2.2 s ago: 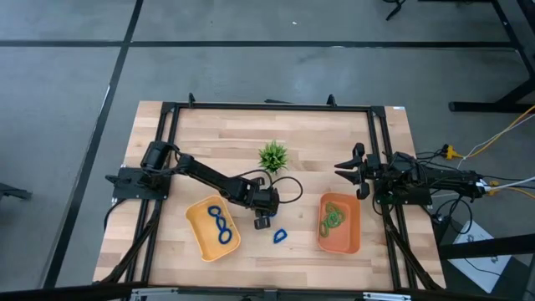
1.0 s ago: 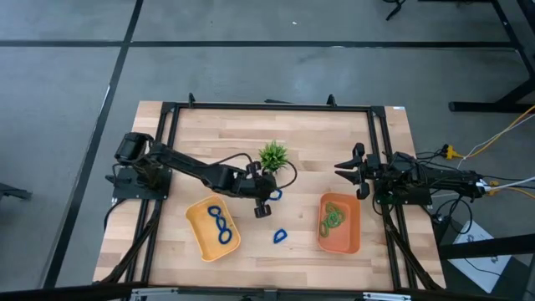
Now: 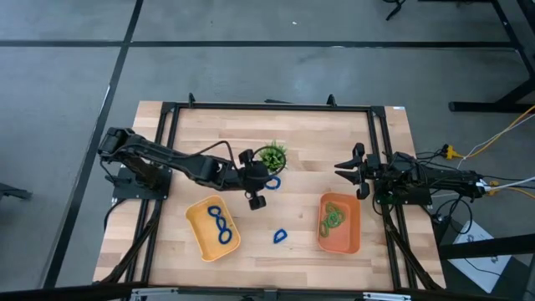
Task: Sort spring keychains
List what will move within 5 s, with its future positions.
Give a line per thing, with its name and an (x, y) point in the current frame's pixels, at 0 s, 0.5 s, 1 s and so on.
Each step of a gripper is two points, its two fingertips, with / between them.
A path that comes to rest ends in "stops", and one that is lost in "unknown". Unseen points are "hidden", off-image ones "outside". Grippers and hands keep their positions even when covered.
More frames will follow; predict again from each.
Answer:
blue spring keychain: (273, 182) (261, 191) (242, 201) (230, 214) (227, 212) (221, 209) (214, 210) (213, 209) hidden hidden hidden
robot's left gripper: (271, 177)/(271, 178) (260, 186)/(260, 187) (239, 196)/(240, 197) (228, 208)/(228, 209) (227, 208)/(227, 209) (217, 207)/(217, 208) (205, 207)/(205, 208) (206, 206)/(207, 206) (209, 212)/(210, 213) (210, 214)/(211, 215) (210, 216)/(211, 217)

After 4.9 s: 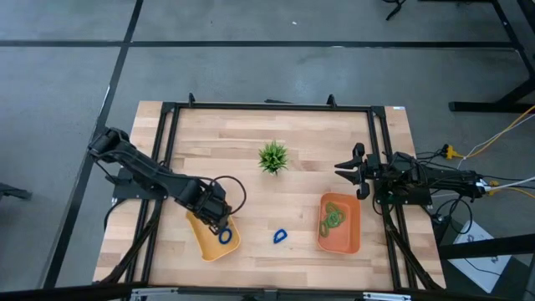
robot's left gripper: (211, 216)/(211, 217) (214, 211)/(215, 212) (215, 208)/(217, 211) (214, 209)/(217, 213) (232, 214)/(234, 217) (263, 211)/(263, 215) (274, 210)/(274, 213) (279, 220)/(279, 223) (281, 218)/(280, 221) (279, 221)/(278, 227) (281, 225)/(280, 232)

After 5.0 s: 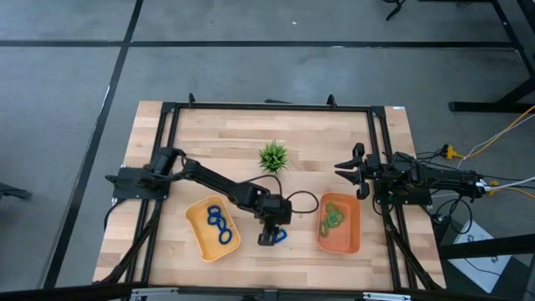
blue spring keychain: (280, 236) (280, 236) (280, 236) (280, 236) (280, 235) (276, 232) (268, 227) hidden hidden hidden (252, 217)
robot's left gripper: (281, 225)/(280, 232) (283, 228)/(281, 235) (283, 228)/(282, 233) (282, 239)/(282, 240) (283, 238)/(283, 238) (276, 233)/(276, 234) (265, 227)/(265, 227) (252, 214)/(252, 215) (250, 213)/(251, 216) (249, 207)/(250, 213) (255, 205)/(257, 214)

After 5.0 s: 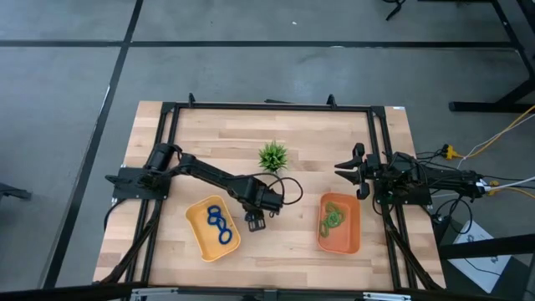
blue spring keychain: (252, 217) (252, 217) hidden (248, 212) hidden hidden hidden hidden hidden (198, 213) (208, 218)
robot's left gripper: (255, 205)/(257, 214) (253, 206)/(254, 214) (252, 210)/(252, 211) (251, 205)/(251, 205) (247, 198)/(247, 198) (243, 190)/(243, 191) (232, 194)/(232, 194) (219, 194)/(219, 194) (208, 192)/(208, 192) (206, 204)/(206, 204) (210, 206)/(210, 206)

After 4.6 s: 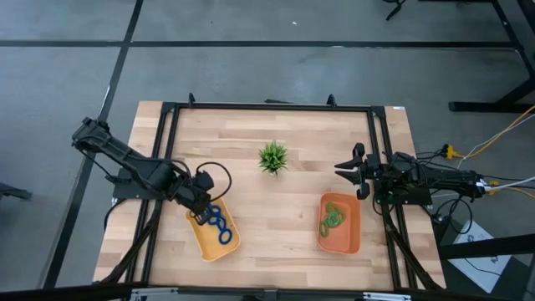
blue spring keychain: (198, 213) (210, 219) (220, 224) (220, 224) hidden hidden hidden hidden (222, 219) stops
robot's left gripper: (206, 204)/(206, 204) (212, 207)/(212, 208) (216, 219)/(216, 219) (216, 217)/(217, 218) (218, 212)/(219, 213) (217, 213)/(218, 215) (216, 212)/(218, 215) (217, 208)/(221, 213) (217, 203)/(224, 211) (216, 207)/(223, 215) (226, 195)/(230, 204)

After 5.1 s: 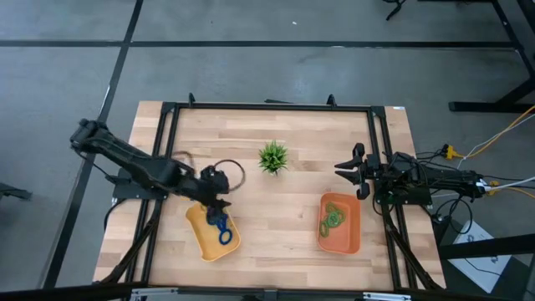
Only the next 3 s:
robot's left gripper: (229, 193)/(231, 204) (222, 186)/(218, 197) (219, 174)/(216, 185) (219, 179)/(217, 189) (218, 179)/(217, 188) (218, 175)/(218, 183) (218, 172)/(219, 181)

